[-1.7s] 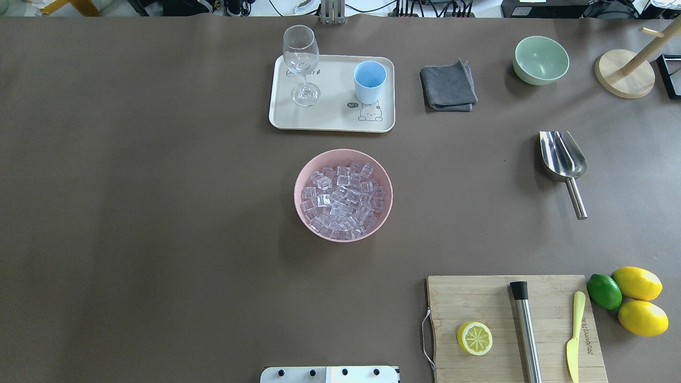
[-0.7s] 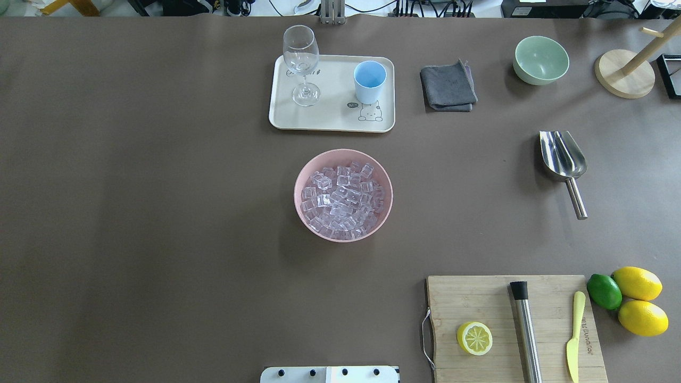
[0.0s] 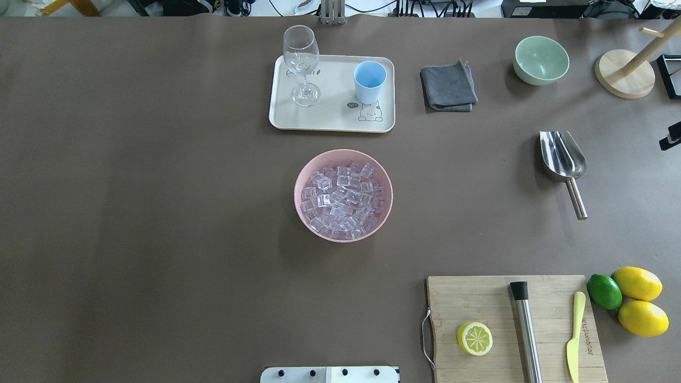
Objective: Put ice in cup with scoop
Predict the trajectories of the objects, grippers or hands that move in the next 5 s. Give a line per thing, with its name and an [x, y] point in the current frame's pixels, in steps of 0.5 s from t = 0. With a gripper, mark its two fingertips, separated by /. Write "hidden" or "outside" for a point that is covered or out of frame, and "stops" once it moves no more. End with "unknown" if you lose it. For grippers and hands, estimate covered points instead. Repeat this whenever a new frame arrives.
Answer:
metal ice scoop: [565, 164] [565, 164] [565, 164] [565, 164] [565, 163] [567, 161] [569, 158] [539, 142] [498, 127] [495, 137] [468, 151]
robot's left gripper: outside outside [28, 138]/[65, 150] [104, 140]/[134, 159] [152, 139]/[178, 164] [178, 145]/[198, 174] [224, 165]/[240, 199] [251, 175]/[266, 211] [264, 178]/[273, 215] [286, 189]/[293, 225] [293, 196]/[300, 232]
robot's right gripper: [658, 148]/outside [601, 164]/[639, 173] [565, 188]/[604, 195] [557, 204]/[596, 206] [559, 206]/[593, 207] [567, 209]/[578, 209] [570, 208]/[579, 208] [546, 178]/[554, 174] [541, 166]/[545, 157] [563, 150]/[562, 139] [547, 148]/[544, 137]

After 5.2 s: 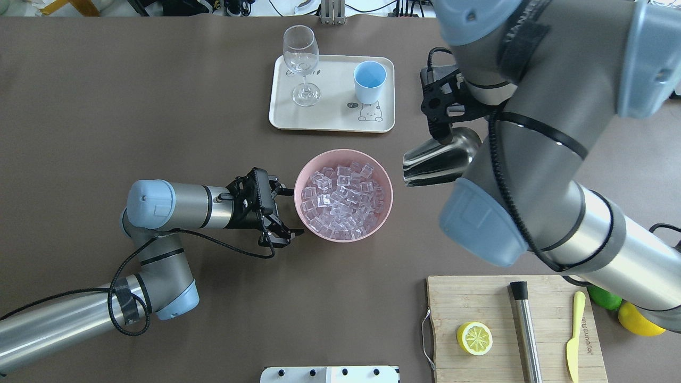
metal ice scoop: [449, 157] [431, 167] [421, 171] [406, 177] [390, 182] [377, 186] [369, 188] [373, 188] [372, 187] [368, 183] [367, 181]
pink bowl of ice: [343, 196] [343, 196] [343, 196] [343, 196] [343, 195] [343, 194] [347, 191] [355, 189] [355, 187] [348, 190] [344, 192]
clear ice cubes: [344, 195] [344, 195] [344, 195] [344, 195] hidden hidden hidden [347, 183] [345, 181] stops
robot's right gripper: [523, 147]/[520, 136] [497, 163]/[494, 152] [476, 159]/[474, 149] [461, 165]/[459, 155] [443, 168]/[442, 158] [424, 178]/[423, 168] [420, 186]/[420, 177] [435, 194]/[435, 185] [439, 196]/[440, 186] [427, 192]/[429, 182] [434, 194]/[435, 184]

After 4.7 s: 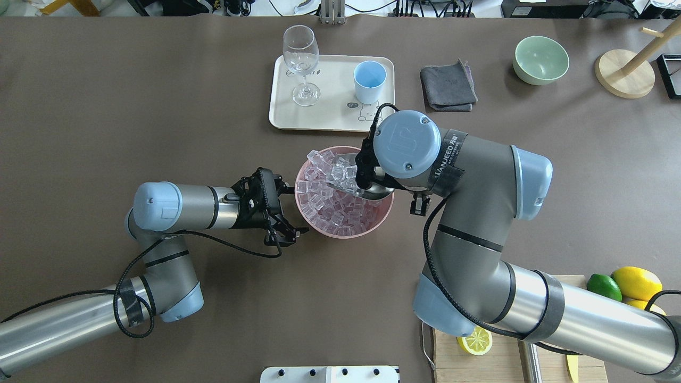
metal ice scoop: [367, 181] [368, 181] [367, 180] [360, 171] [364, 162] [390, 132] [416, 98] [415, 85] hidden hidden [406, 82]
clear ice cubes: [342, 176] [345, 178] [348, 178] [350, 171] [361, 167] [387, 137] [411, 99] [405, 82] hidden hidden hidden
robot's right gripper: [427, 192]/[428, 182] [436, 196]/[438, 186] [430, 201]/[433, 191] [411, 197]/[414, 187] [410, 202]/[413, 193] [437, 175]/[442, 166] [447, 145]/[455, 140] [434, 132]/[443, 128] [429, 123]/[438, 118] [429, 116]/[438, 111] [430, 111]/[439, 106]

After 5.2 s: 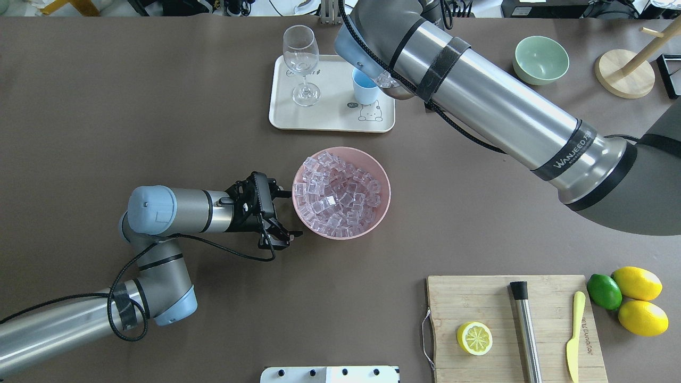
metal ice scoop: [405, 82] [404, 82] [403, 82] [407, 74] [461, 55] [548, 86] [608, 131] [621, 148] [618, 149] [608, 158] [604, 160]
clear ice cubes: [387, 81] [380, 78] [371, 78] stops
robot's left gripper: [292, 197]/[300, 233] [292, 196]/[300, 232] [270, 185]/[281, 221] [204, 179]/[219, 216] [149, 171]/[170, 204] [79, 150]/[109, 174] outside outside outside outside outside
robot's right gripper: [430, 110]/[439, 105] [430, 110]/[438, 105] [427, 107]/[435, 102] [431, 101]/[439, 96] [487, 79]/[497, 74] [578, 135]/[589, 131] [632, 188]/[643, 185] [641, 204]/[651, 202] [621, 199]/[630, 198] [609, 204]/[618, 204] [600, 208]/[614, 208]

